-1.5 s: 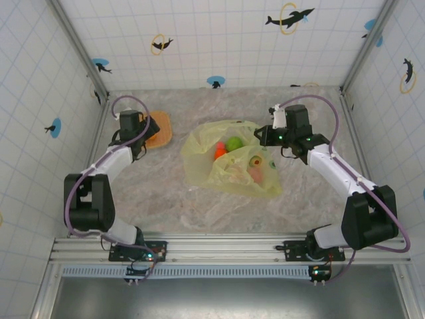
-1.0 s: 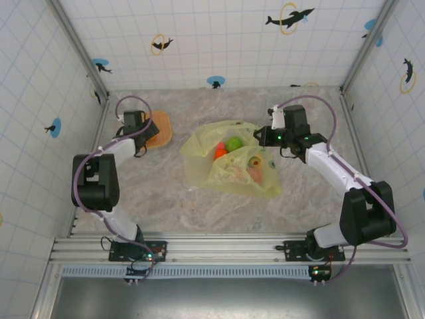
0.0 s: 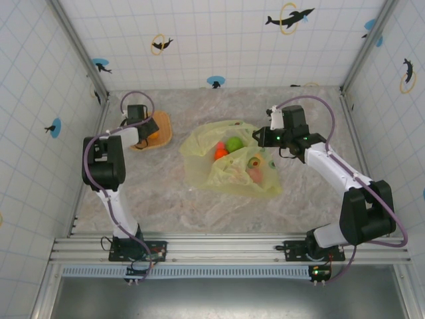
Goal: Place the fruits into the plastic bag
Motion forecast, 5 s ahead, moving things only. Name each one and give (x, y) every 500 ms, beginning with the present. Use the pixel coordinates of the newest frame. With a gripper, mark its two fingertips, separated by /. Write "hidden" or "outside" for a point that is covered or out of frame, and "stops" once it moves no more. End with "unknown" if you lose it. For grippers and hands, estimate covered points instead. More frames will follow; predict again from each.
orange-yellow fruit: (152, 134) (170, 130) (188, 126) (203, 124) hidden hidden hidden hidden hidden hidden (224, 144)
robot's left gripper: (139, 133)/(153, 125) (140, 132)/(151, 125) (137, 110)/(149, 103) (209, 127)/(222, 129) (217, 146)/(229, 154) (217, 142)/(229, 150) (218, 136)/(233, 143) (220, 135)/(238, 143) (229, 127)/(246, 136) (223, 130)/(239, 140) (171, 153)/(187, 148)

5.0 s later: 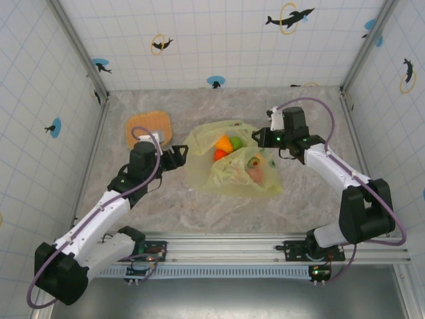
orange-yellow fruit: (224, 144) hidden hidden (248, 136) hidden (252, 137) stops
yellow plastic bag: (230, 159) (232, 149) (233, 138) (240, 145) (241, 137) (242, 147) (238, 147) (234, 148) stops
red-orange round fruit: (220, 155) (216, 153) (212, 152) hidden hidden (229, 152) (227, 152) stops
robot's left gripper: (171, 152)/(187, 147) (191, 177)/(197, 173) (208, 145)/(208, 145) (215, 130)/(215, 130) (220, 115)/(220, 115) (218, 126)/(221, 125) (194, 125)/(213, 125) (158, 136)/(180, 133) (124, 169)/(148, 162) (117, 178)/(140, 171) (124, 170)/(146, 165)
robot's right gripper: (252, 136)/(252, 136) (252, 137)/(252, 137) (259, 131)/(259, 131) (267, 126)/(267, 126) (270, 127)/(270, 127) (271, 137)/(271, 137) (266, 122)/(288, 124) (283, 118)/(309, 120) (300, 149)/(325, 155) (302, 163)/(327, 169) (300, 169)/(323, 174)

